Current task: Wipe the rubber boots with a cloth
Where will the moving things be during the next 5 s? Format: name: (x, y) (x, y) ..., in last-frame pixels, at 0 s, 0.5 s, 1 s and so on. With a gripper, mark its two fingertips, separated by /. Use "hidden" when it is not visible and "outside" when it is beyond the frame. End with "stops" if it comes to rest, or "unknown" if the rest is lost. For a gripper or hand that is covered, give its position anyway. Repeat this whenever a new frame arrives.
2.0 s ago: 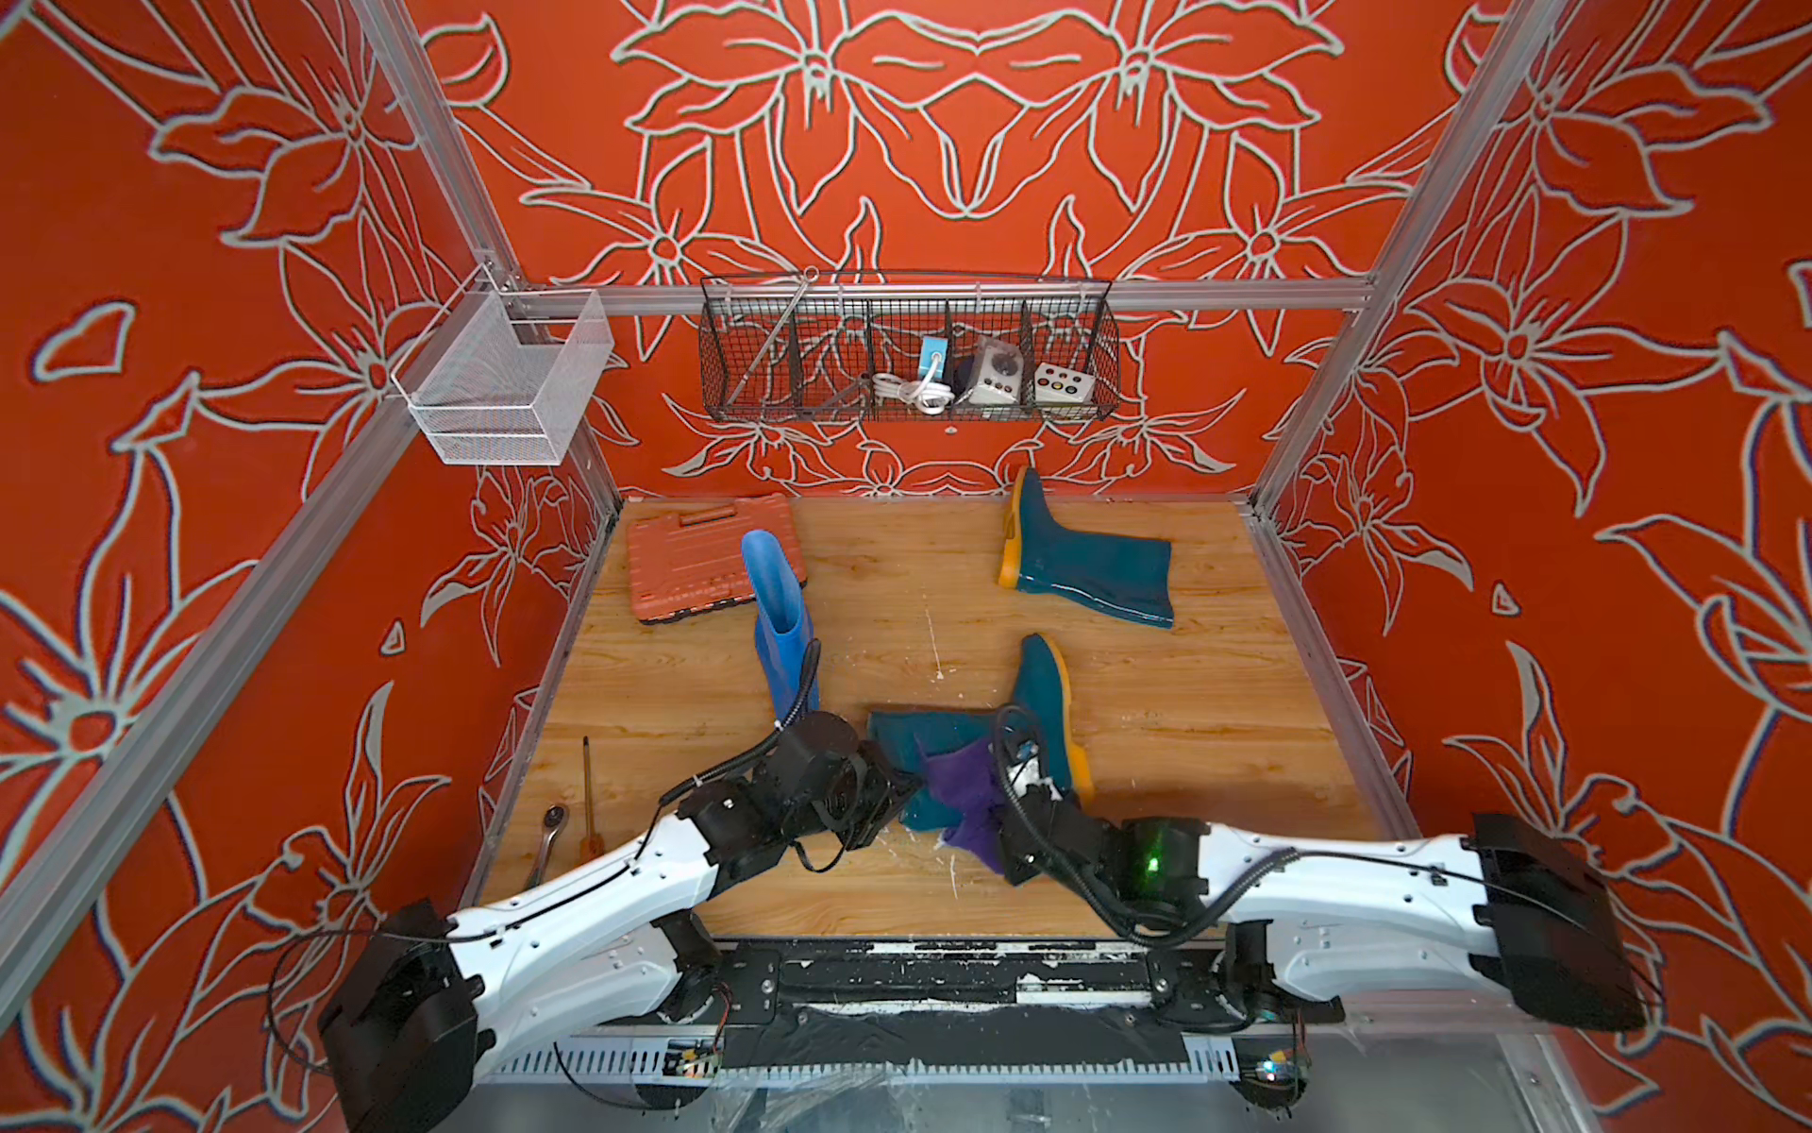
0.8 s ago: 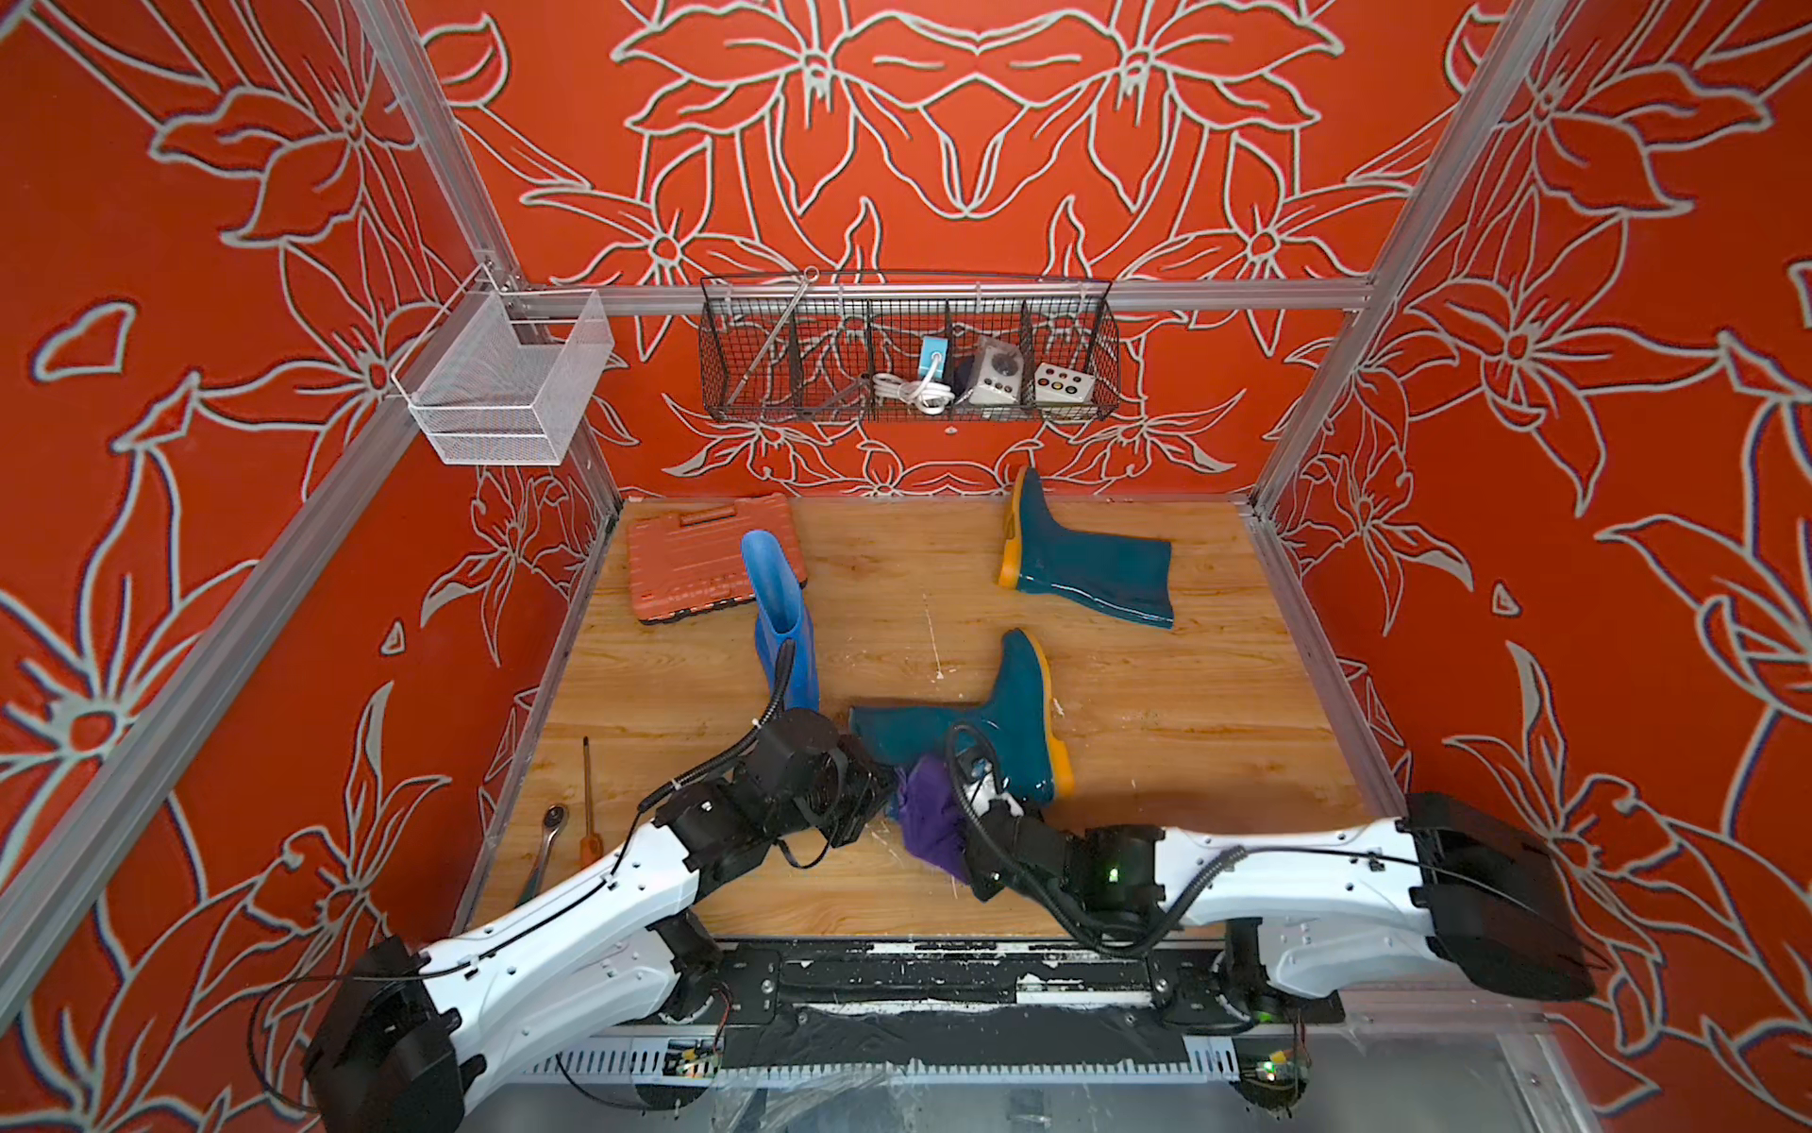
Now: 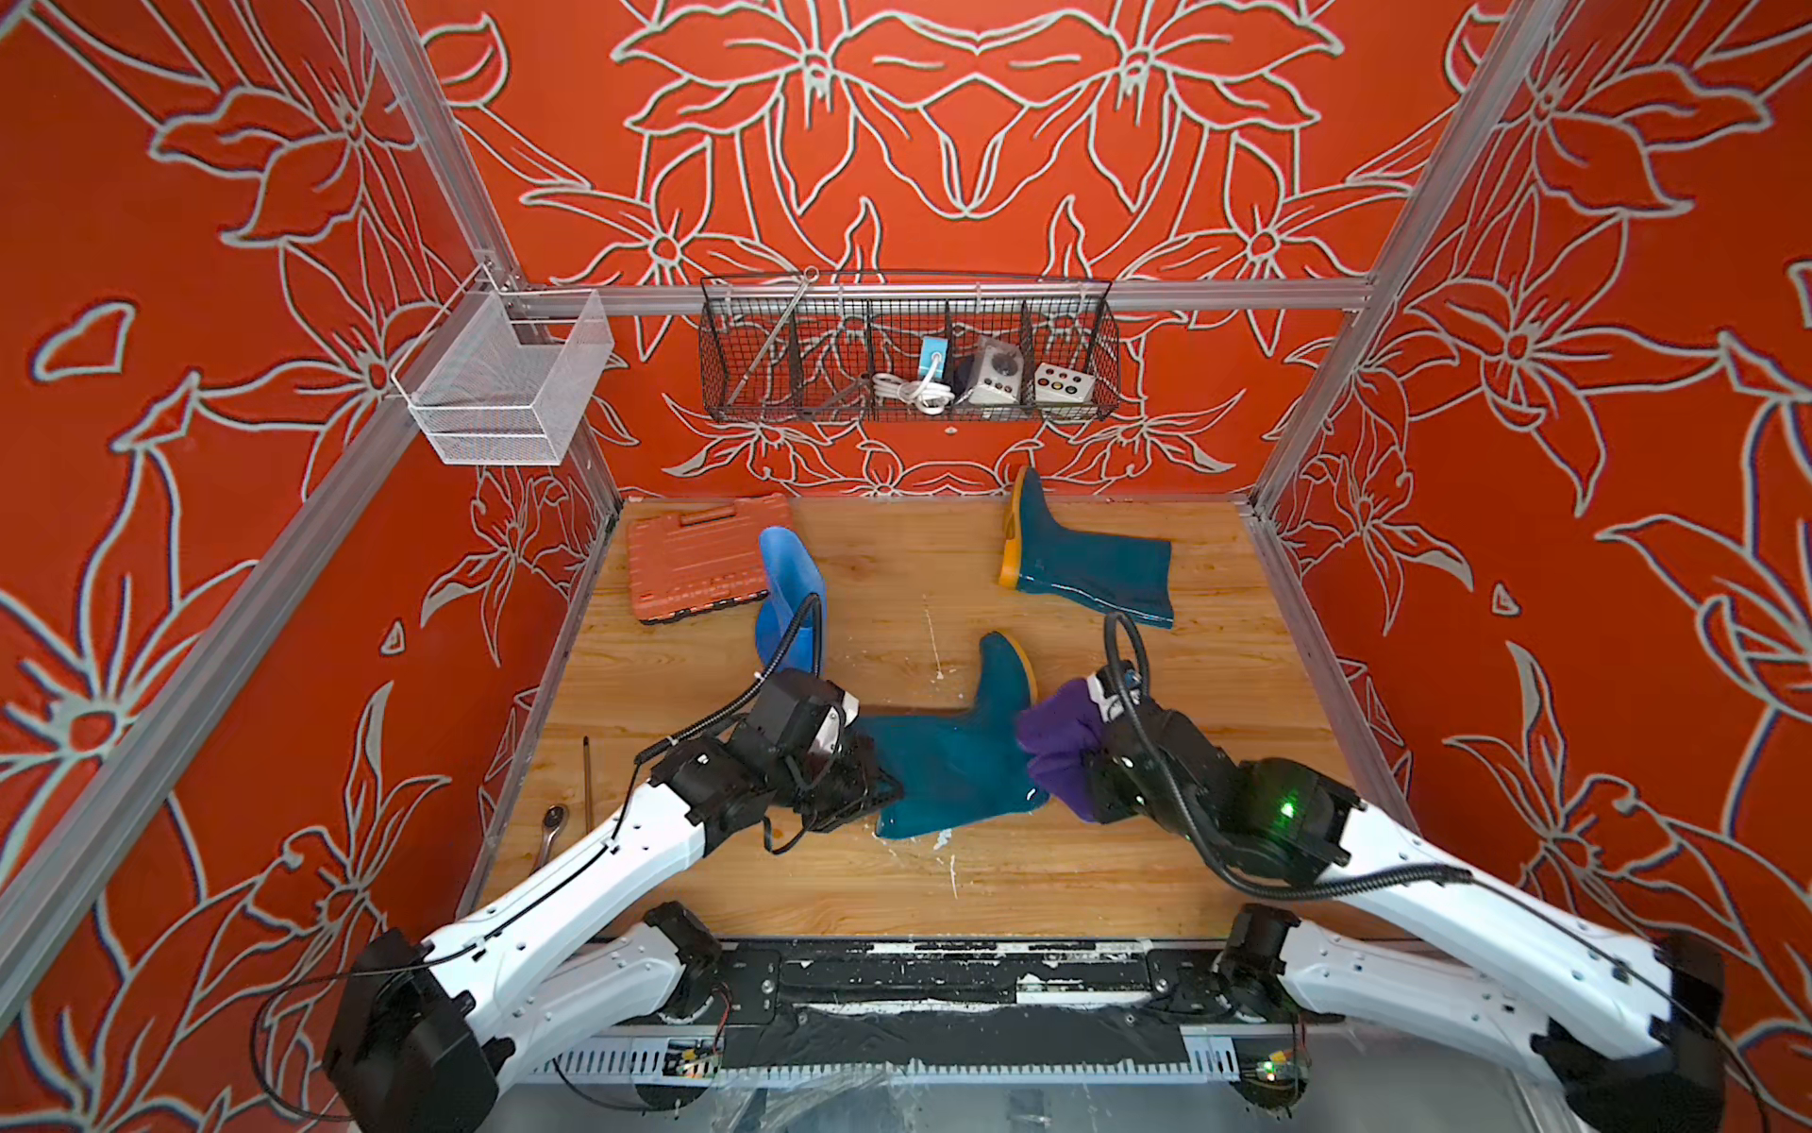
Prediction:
purple cloth: (1065, 745) (951, 756) (959, 722) (968, 710) (976, 712) (995, 690) (1035, 721) (1045, 739) (1052, 745) (1065, 791) (1061, 812)
right gripper: (1084, 770)/(1090, 753) (954, 759)/(968, 751) (962, 725)/(976, 716) (973, 712)/(987, 703) (984, 713)/(999, 704) (1006, 693)/(1018, 683) (1048, 730)/(1054, 714) (1059, 748)/(1065, 731) (1066, 755)/(1071, 738) (1077, 804)/(1083, 787) (1073, 827)/(1079, 810)

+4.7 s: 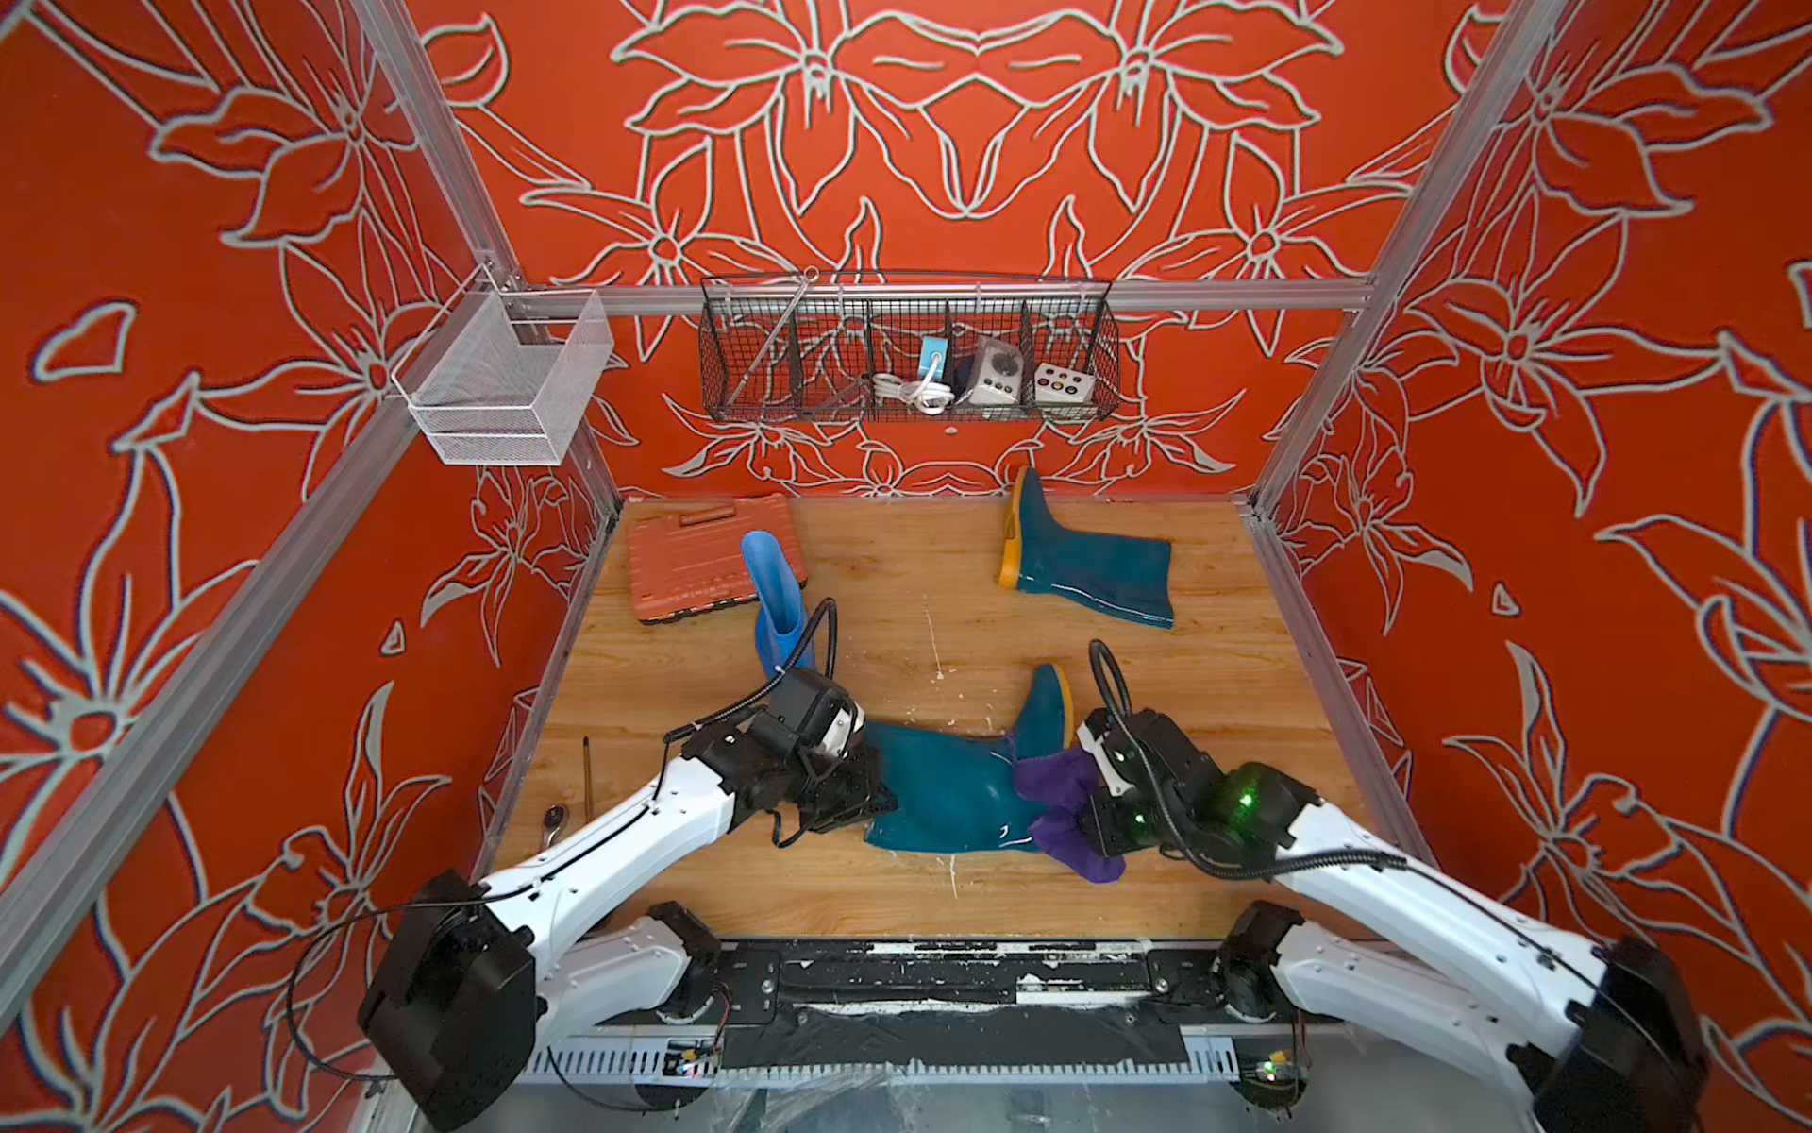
teal rubber boot: (971, 779) (968, 774) (934, 763) (882, 747) (934, 742) (979, 738) (1013, 740) (1046, 762) (1064, 787) (1062, 787) (1037, 783)
purple cloth: (1070, 810) (1054, 814) (1057, 786) (1090, 725) (1133, 727) (1174, 730) (1221, 727) (1239, 721) (1190, 736) (1137, 758) (1120, 764)
left gripper: (897, 799)/(886, 813) (892, 793)/(881, 808) (874, 779)/(863, 794) (863, 753)/(851, 770) (961, 737)/(944, 753) (1052, 720)/(1033, 735) (1115, 709)/(1097, 726) (1114, 714)/(1093, 729) (1062, 727)/(1040, 739) (1015, 747)/(992, 761) (969, 769)/(946, 783)
right gripper: (1082, 824)/(1087, 807) (1067, 830)/(1073, 813) (1072, 803)/(1077, 786) (1107, 747)/(1110, 730) (1148, 754)/(1150, 737) (1187, 761)/(1190, 744) (1233, 759)/(1236, 742) (1251, 753)/(1254, 736) (1205, 761)/(1208, 744) (1154, 771)/(1157, 754) (1135, 773)/(1138, 756)

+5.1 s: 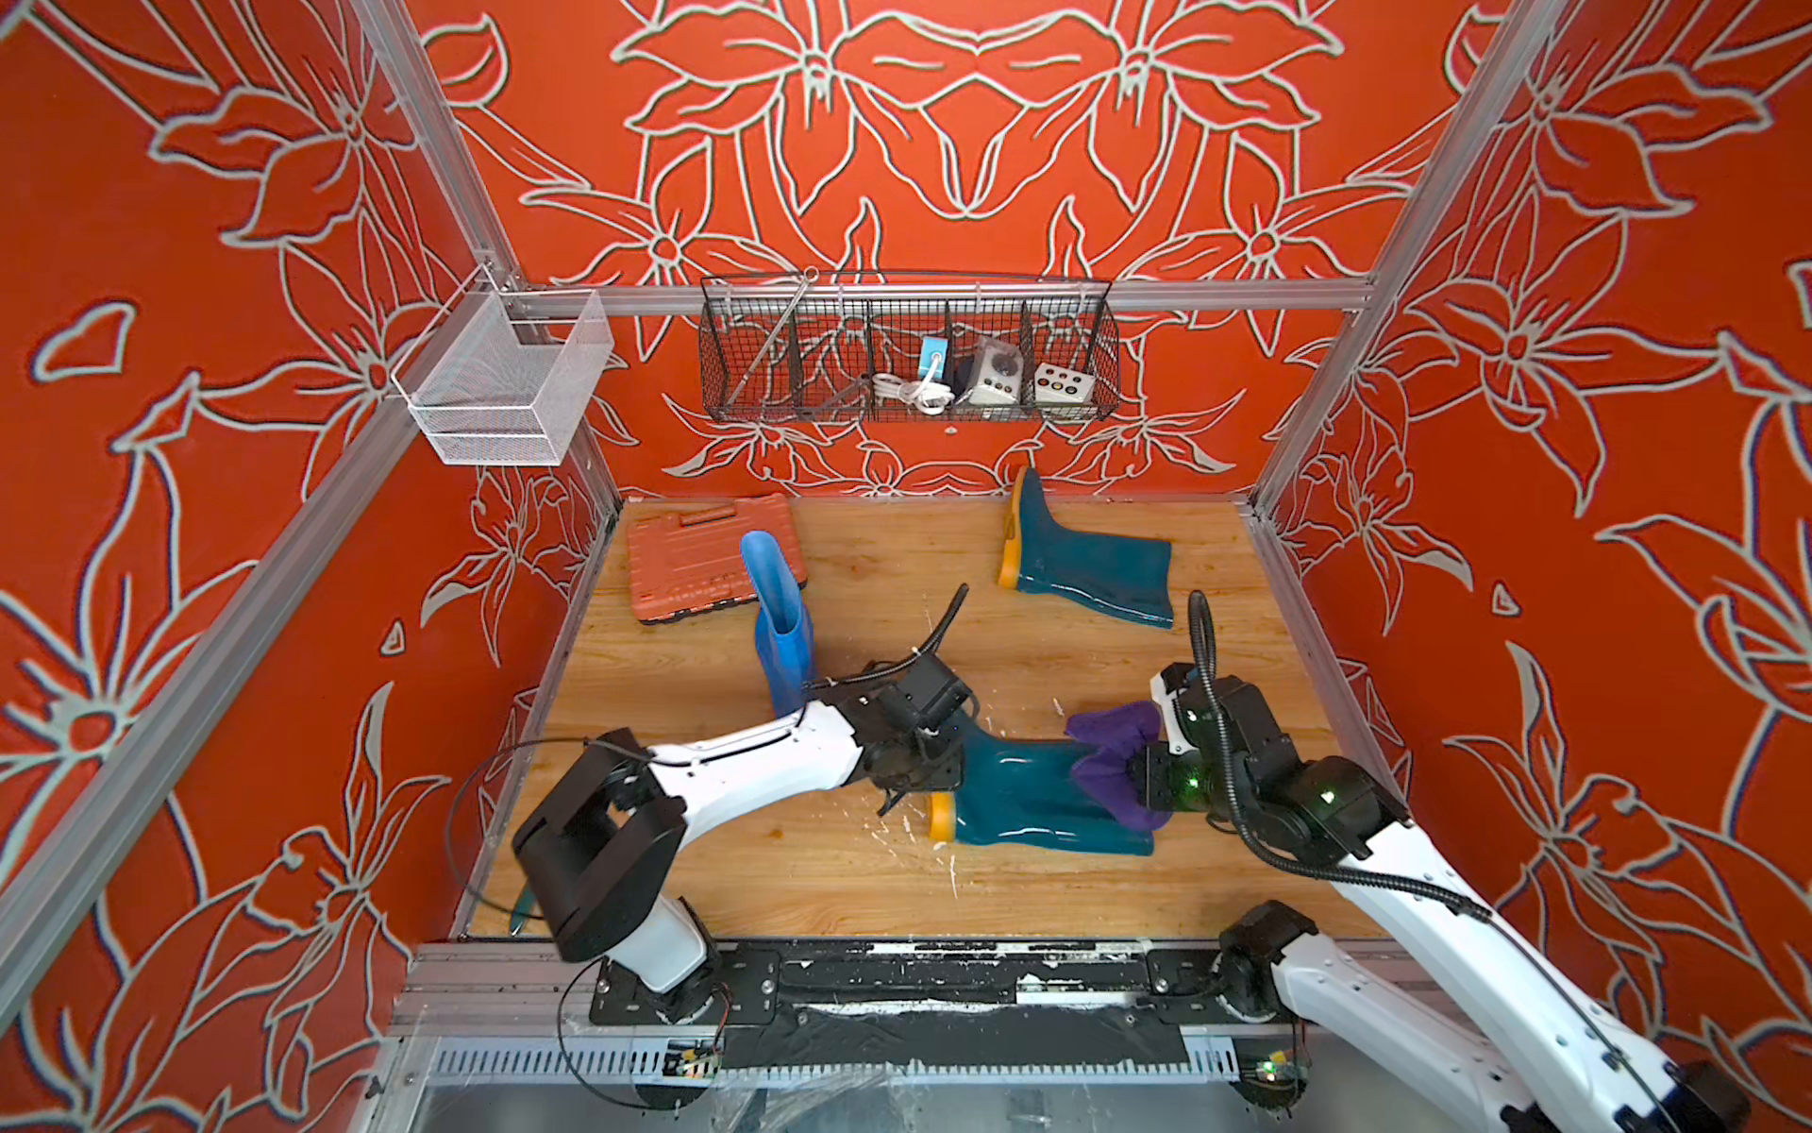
teal rubber boot: (1030, 782) (980, 799) (976, 801) (976, 802) (980, 803) (984, 798) (992, 789) stops
purple cloth: (1118, 765) (1062, 768) (1046, 761) (994, 762) (977, 761) (947, 759) (1045, 737) (979, 783) (1069, 756) (1057, 753) (1009, 767)
left gripper: (960, 773)/(937, 787) (917, 799)/(889, 813) (914, 818)/(887, 834) (911, 830)/(886, 847) (909, 830)/(886, 847) (913, 825)/(891, 845) (923, 817)/(901, 835) (936, 808)/(914, 825) stops
right gripper: (1132, 773)/(1135, 756) (1079, 776)/(1082, 759) (1058, 765)/(1060, 748) (1004, 768)/(1008, 751) (992, 767)/(996, 750) (962, 768)/(967, 751) (1057, 746)/(1060, 729) (990, 791)/(996, 774) (1088, 767)/(1091, 750) (1075, 766)/(1078, 750) (1023, 779)/(1027, 762)

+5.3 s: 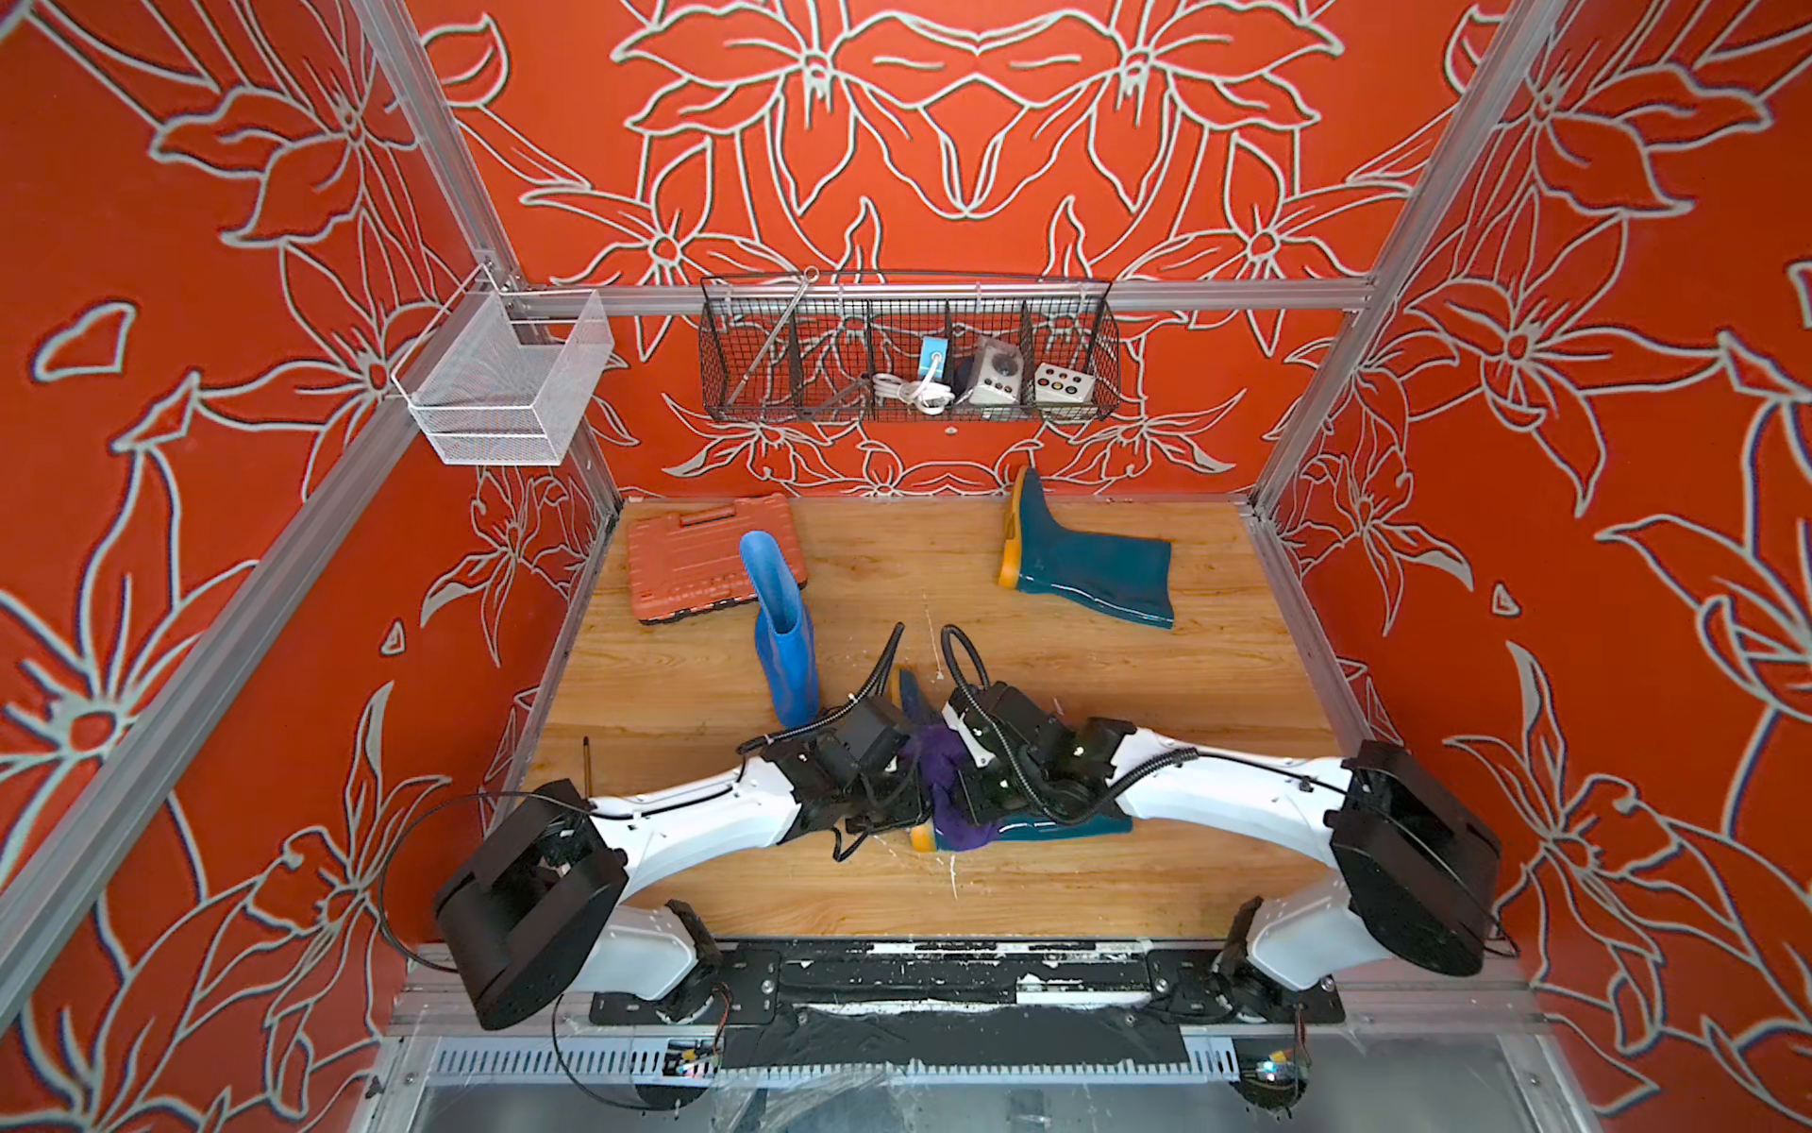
teal rubber boot: (999, 779) (993, 777) (986, 773) (990, 773) (995, 774) (994, 775) (987, 771) (979, 768) (970, 764) stops
purple cloth: (954, 787) (1052, 773) (1016, 804) (1033, 786) (1016, 788) (1062, 787) (998, 816) (1007, 805) (1034, 785) (1059, 768) (1082, 756)
right gripper: (965, 796)/(971, 779) (1062, 785)/(1065, 768) (1029, 820)/(1034, 803) (1050, 804)/(1054, 787) (1033, 804)/(1037, 787) (1080, 809)/(1084, 792) (1020, 833)/(1028, 816) (1030, 827)/(1038, 810) (1057, 813)/(1065, 796) (1080, 800)/(1088, 783) (1098, 787)/(1104, 770)

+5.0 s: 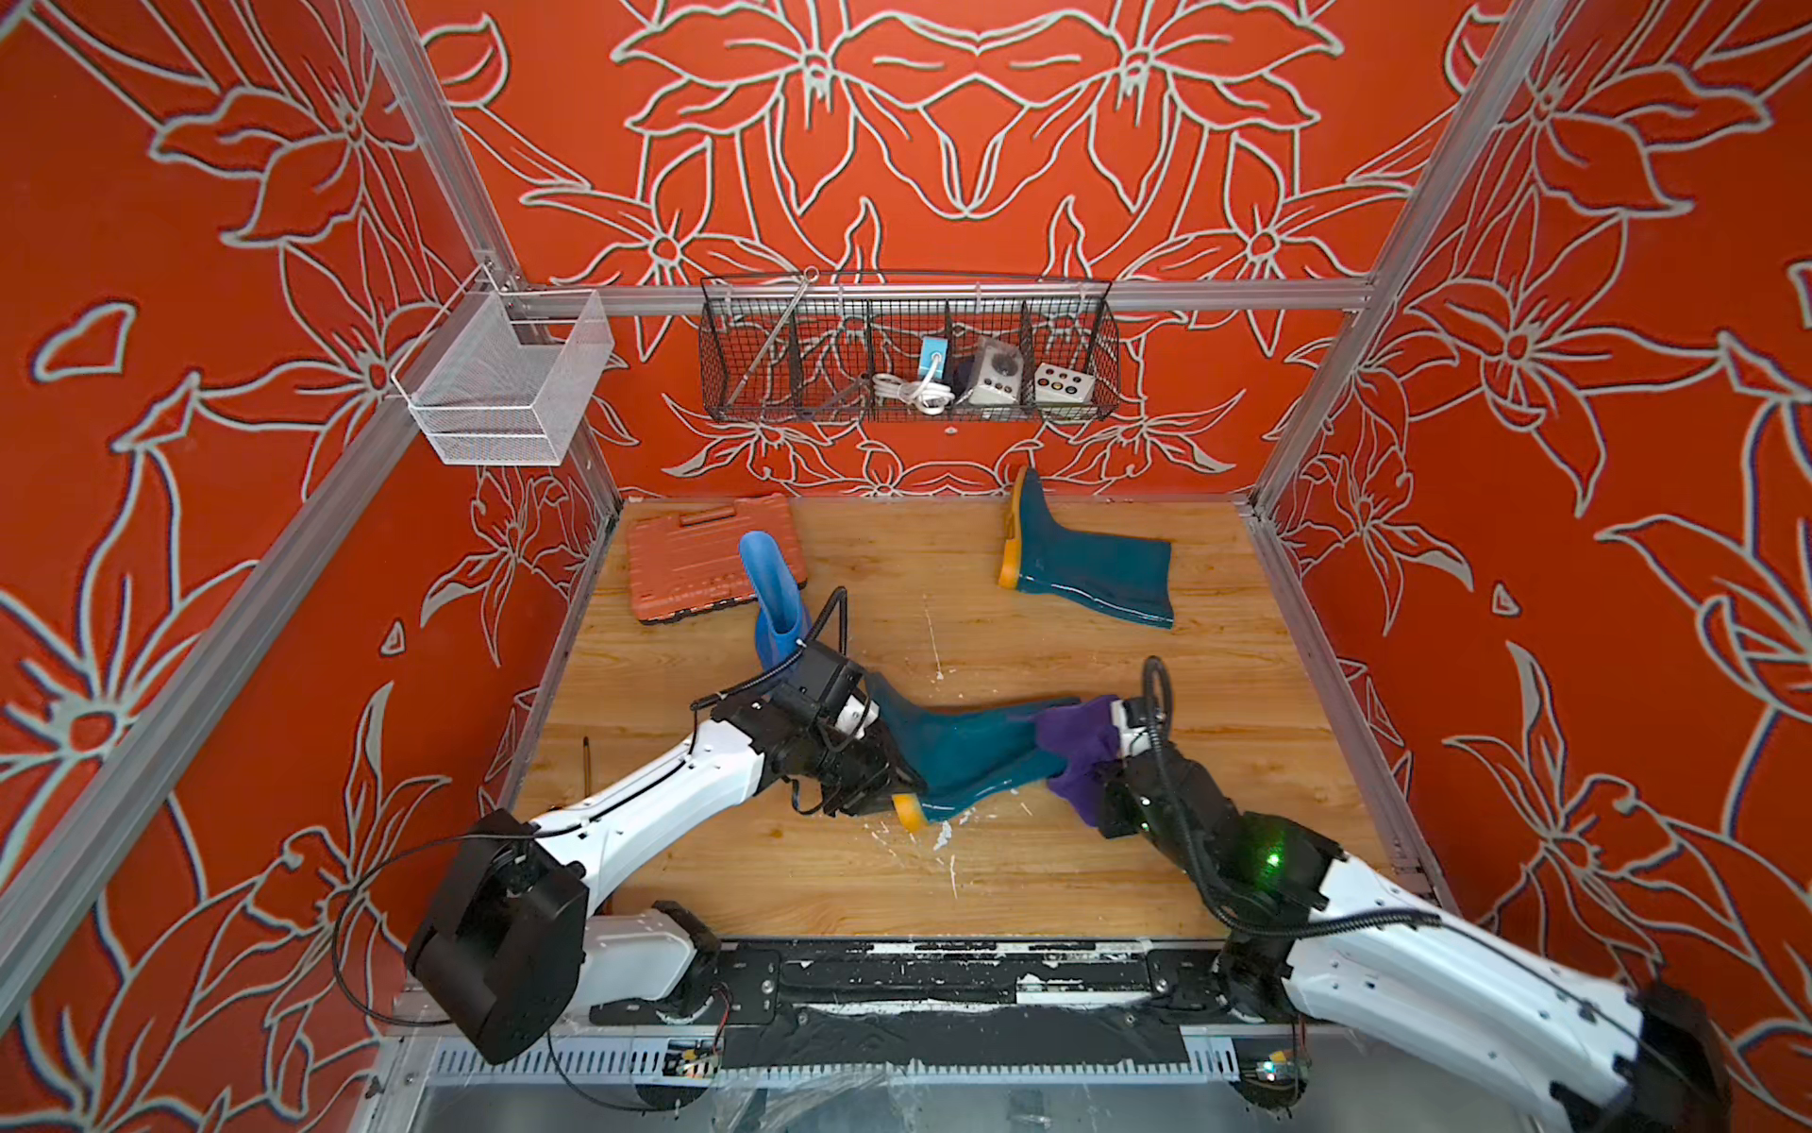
teal rubber boot: (968, 753) (974, 785) (1006, 809) (1027, 829) (1030, 838) (1030, 838) (1038, 846) (1043, 848) (1041, 842) (1035, 834) (1030, 829)
purple cloth: (1082, 756) (1178, 725) (1089, 736) (1027, 746) (1008, 759) (992, 737) (1014, 757) (990, 791) (956, 782) (962, 738) (995, 713)
left gripper: (920, 782)/(892, 799) (906, 816)/(880, 833) (929, 821)/(905, 842) (943, 830)/(921, 853) stops
right gripper: (1098, 787)/(1104, 770) (1186, 753)/(1189, 736) (1110, 753)/(1113, 736) (1053, 760)/(1056, 743) (1030, 779)/(1033, 762) (1008, 751)/(1011, 734) (1030, 772)/(1035, 755) (1007, 807)/(1013, 790) (974, 795)/(980, 778) (983, 748)/(989, 731) (1016, 721)/(1020, 704)

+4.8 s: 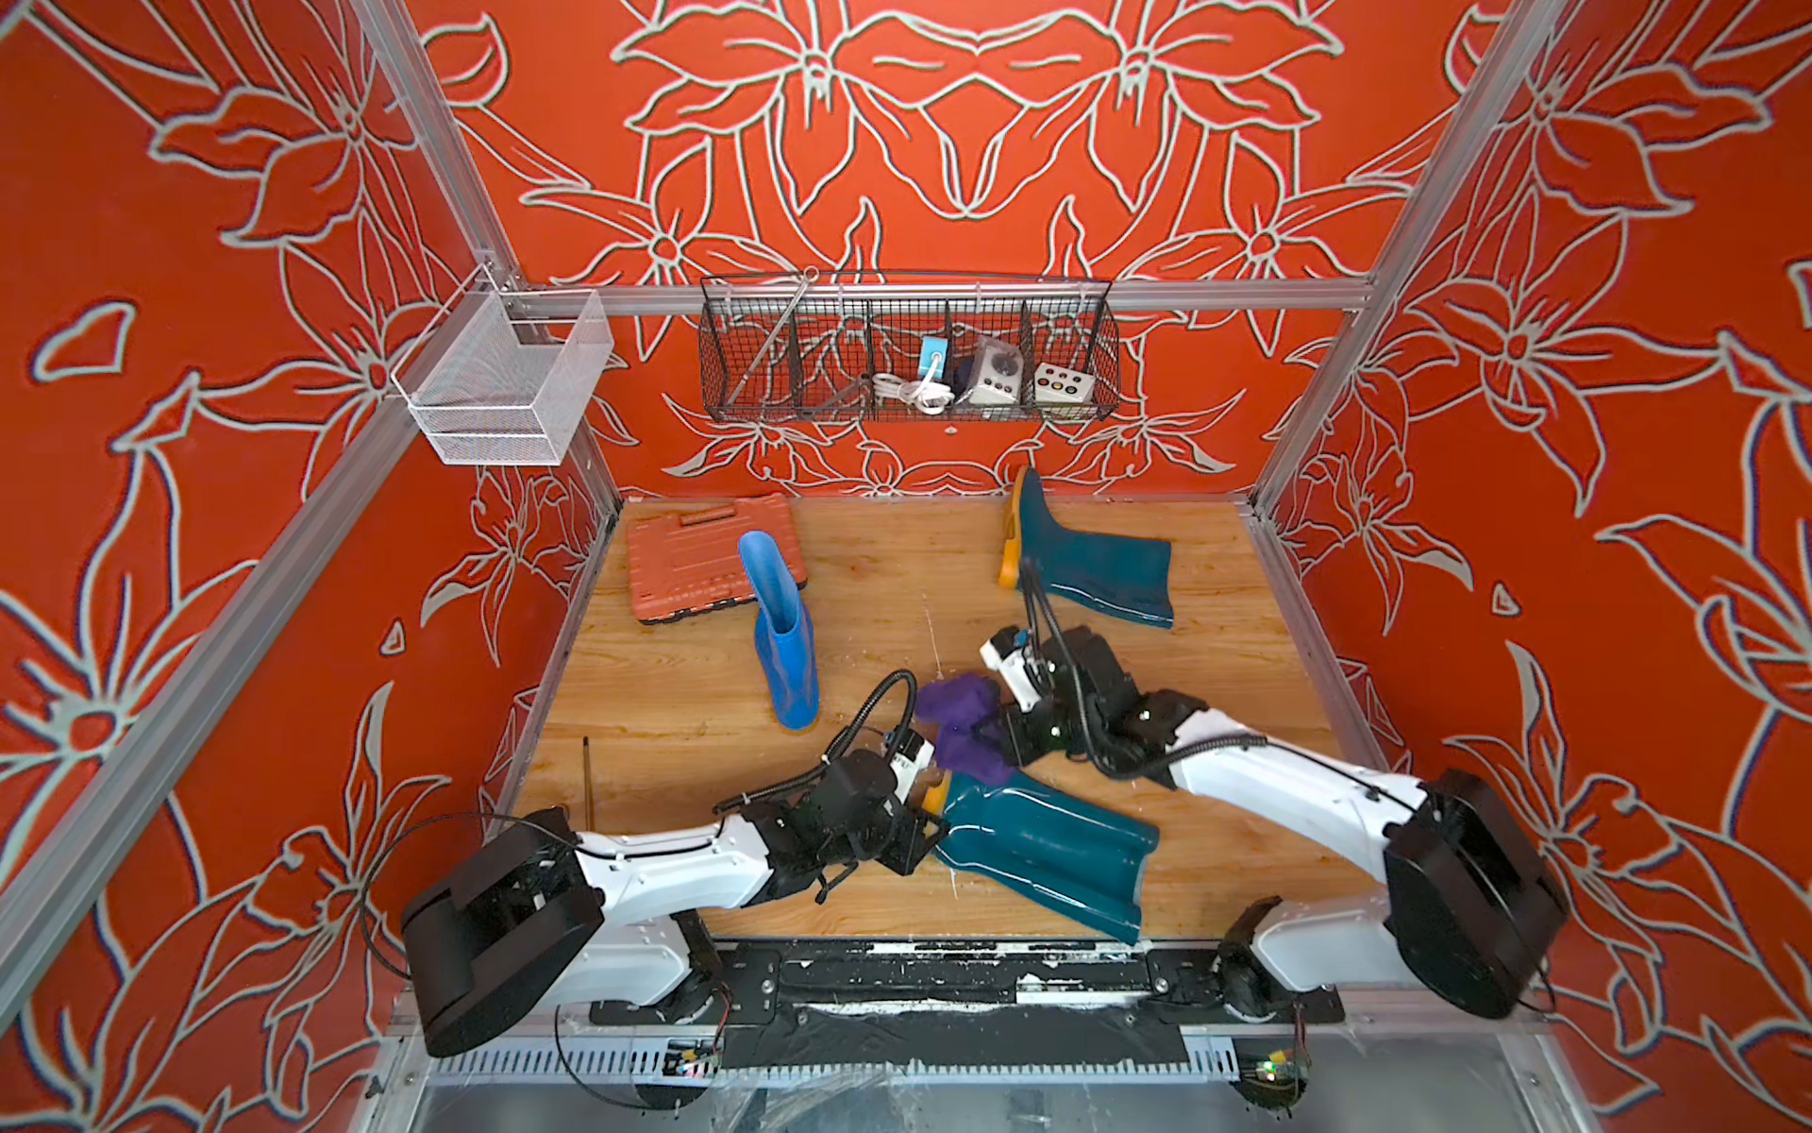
teal rubber boot: (1033, 833) (1025, 823) (1014, 793) (1006, 781) (1005, 782) (1005, 782) (1007, 780) (1007, 779) (995, 765) (959, 703) (929, 662)
purple cloth: (965, 728) (1040, 692) (1119, 704) (1143, 741) (1134, 738) (1155, 732) stops
left gripper: (940, 833)/(917, 864) (936, 831)/(915, 860) (934, 808)/(918, 838) (937, 786)/(920, 817) (944, 787)/(927, 820) (939, 794)/(920, 828) (939, 801)/(919, 835) (939, 806)/(918, 840) (929, 810)/(907, 847) (910, 800)/(891, 840) (930, 766)/(913, 808)
right gripper: (988, 736)/(994, 719) (1057, 698)/(1060, 681) (1122, 703)/(1125, 683) (1147, 717)/(1147, 680) (1158, 714)/(1158, 668) (1186, 678)/(1186, 627) (1134, 764)/(1140, 724) (1083, 842)/(1095, 813) (1079, 819)/(1084, 799) (1039, 697)/(1039, 677) (994, 640)/(994, 623)

